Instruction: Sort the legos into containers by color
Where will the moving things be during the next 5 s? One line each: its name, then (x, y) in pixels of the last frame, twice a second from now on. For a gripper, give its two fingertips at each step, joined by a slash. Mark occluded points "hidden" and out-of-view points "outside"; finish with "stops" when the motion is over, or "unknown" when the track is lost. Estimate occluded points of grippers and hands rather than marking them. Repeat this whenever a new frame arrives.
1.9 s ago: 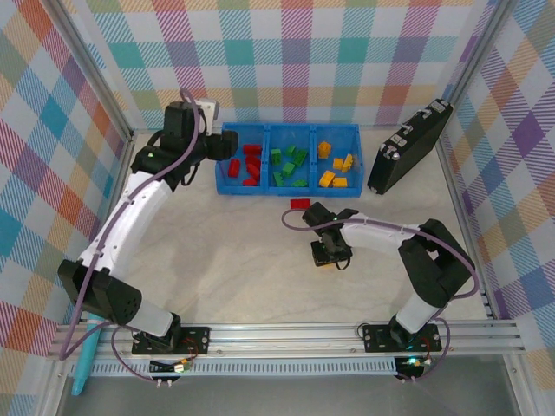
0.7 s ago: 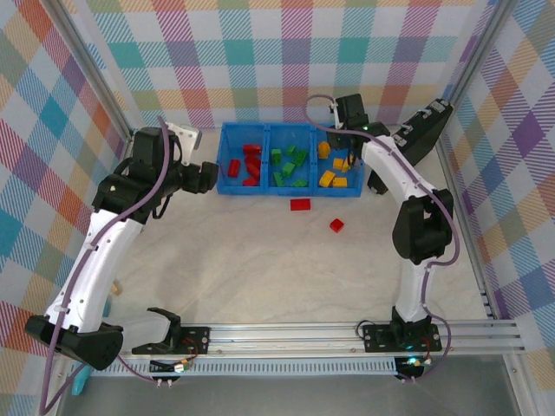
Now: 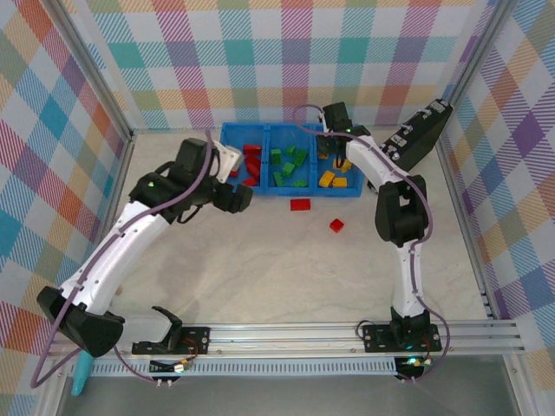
small square red lego brick: (336, 225) (336, 225) (336, 225) hidden hidden hidden hidden hidden hidden hidden (241, 176)
robot's left gripper: (220, 180)/(247, 194) (271, 202)/(293, 217) (315, 218)/(335, 234) (332, 216)/(351, 231) (332, 222)/(349, 235) (336, 225)/(345, 232) (336, 225)/(344, 230) (320, 221)/(327, 225) (276, 165)/(286, 169) (239, 154)/(249, 156) (236, 162)/(251, 166)
robot's right gripper: (325, 145)/(334, 143) (324, 156)/(334, 154) (323, 155)/(339, 151) (325, 143)/(342, 138) (338, 139)/(358, 134) (360, 140)/(383, 136) (373, 150)/(397, 148) (373, 160)/(397, 159) (342, 194)/(363, 195) (304, 208)/(325, 206) (294, 210)/(318, 207)

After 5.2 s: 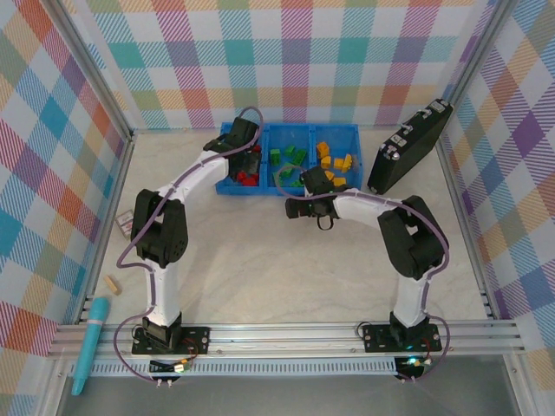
long red lego brick: hidden hidden hidden hidden hidden hidden (241, 145) hidden hidden (243, 159) (243, 159)
robot's left gripper: (235, 159)/(252, 162) (229, 147)/(249, 150) (222, 152)/(243, 156) (204, 152)/(228, 155) (166, 164)/(194, 167) (156, 176)/(188, 179) (149, 175)/(183, 178) (150, 176)/(184, 179) (147, 177)/(181, 179) (120, 158)/(163, 157) (128, 143)/(171, 140)
robot's right gripper: (292, 209)/(315, 206) (289, 208)/(310, 205) (292, 204)/(308, 202) (303, 204)/(320, 201) (292, 153)/(310, 148) (248, 125)/(264, 117) (240, 152)/(250, 140) (241, 160)/(249, 147) (237, 170)/(247, 149) (228, 135)/(243, 110) (288, 144)/(317, 121)

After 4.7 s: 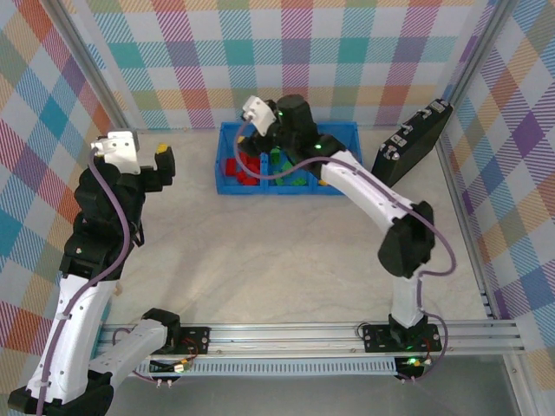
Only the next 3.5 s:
robot's left gripper: (114, 148)/(159, 145) (159, 167)/(196, 167) (159, 209)/(190, 202) (171, 210)/(200, 205) stops
robot's right gripper: (240, 136)/(258, 111) (313, 161)/(345, 142) (362, 207)/(400, 199) (364, 216)/(400, 212) (367, 213)/(399, 209) (359, 213)/(388, 207) (365, 202)/(393, 200) (364, 200)/(392, 199)

